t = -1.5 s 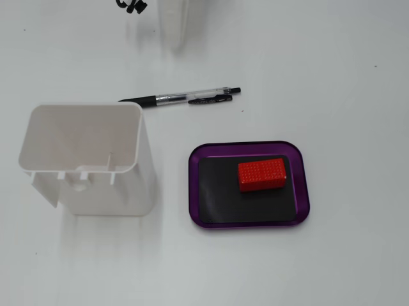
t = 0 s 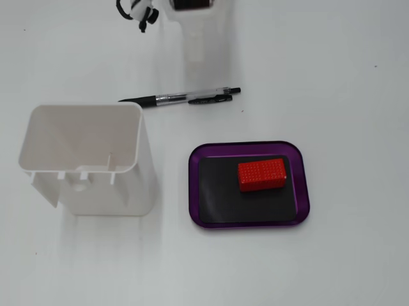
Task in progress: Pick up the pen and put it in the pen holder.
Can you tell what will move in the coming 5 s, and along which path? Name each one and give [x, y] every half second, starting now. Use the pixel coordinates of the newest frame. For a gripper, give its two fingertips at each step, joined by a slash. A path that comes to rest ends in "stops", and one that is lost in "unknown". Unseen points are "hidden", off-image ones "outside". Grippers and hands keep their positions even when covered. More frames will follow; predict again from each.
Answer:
black and clear pen: [178, 98] [177, 96] [175, 84] [177, 70] hidden [132, 31] [149, 99] [120, 124] [109, 139] [105, 154] [102, 168]
white robot gripper: [196, 61]/[194, 75] [179, 106]/[180, 87] [179, 93]/[180, 80] [180, 78]/[181, 67] outside [124, 36]/[138, 27] [140, 106]/[152, 97] [110, 132]/[125, 121] [96, 136]/[118, 123] [90, 139]/[118, 124] [88, 138]/[120, 122]

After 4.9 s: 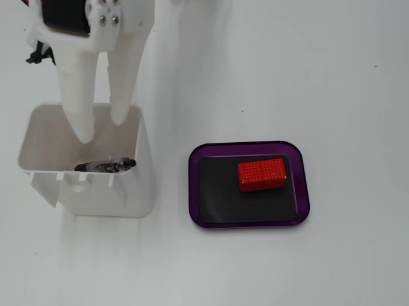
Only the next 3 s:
white robot gripper: [85, 142]/[118, 124] outside outside outside [190, 59]/[199, 51] [193, 55]/[200, 48] [195, 52]/[201, 46]

